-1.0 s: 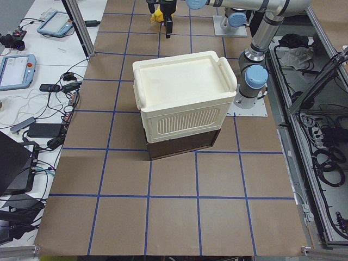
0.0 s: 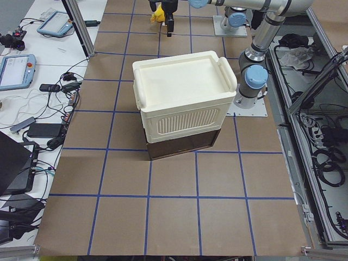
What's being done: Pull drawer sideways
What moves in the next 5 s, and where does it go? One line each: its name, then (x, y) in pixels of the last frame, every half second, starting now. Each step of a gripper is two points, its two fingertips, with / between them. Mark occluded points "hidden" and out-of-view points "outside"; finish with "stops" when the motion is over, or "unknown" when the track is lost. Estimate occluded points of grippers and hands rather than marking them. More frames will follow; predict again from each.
black robot gripper: (169, 37)/(170, 33) (170, 41)/(170, 36) (170, 50)/(170, 46) (170, 60)/(170, 55) (170, 69)/(170, 65) (169, 81)/(169, 77) (167, 86)/(167, 81) (167, 87)/(167, 83) (166, 88)/(166, 85) (166, 87)/(166, 85) (165, 84)/(165, 82)

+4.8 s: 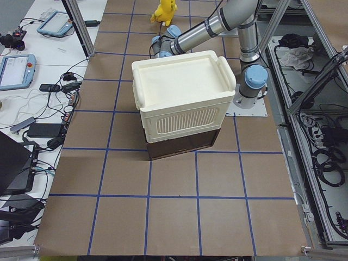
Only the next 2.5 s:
black robot gripper: (165, 85)/(165, 83) (166, 82)/(166, 80) (166, 79)/(166, 78) (166, 77)/(166, 76) stops

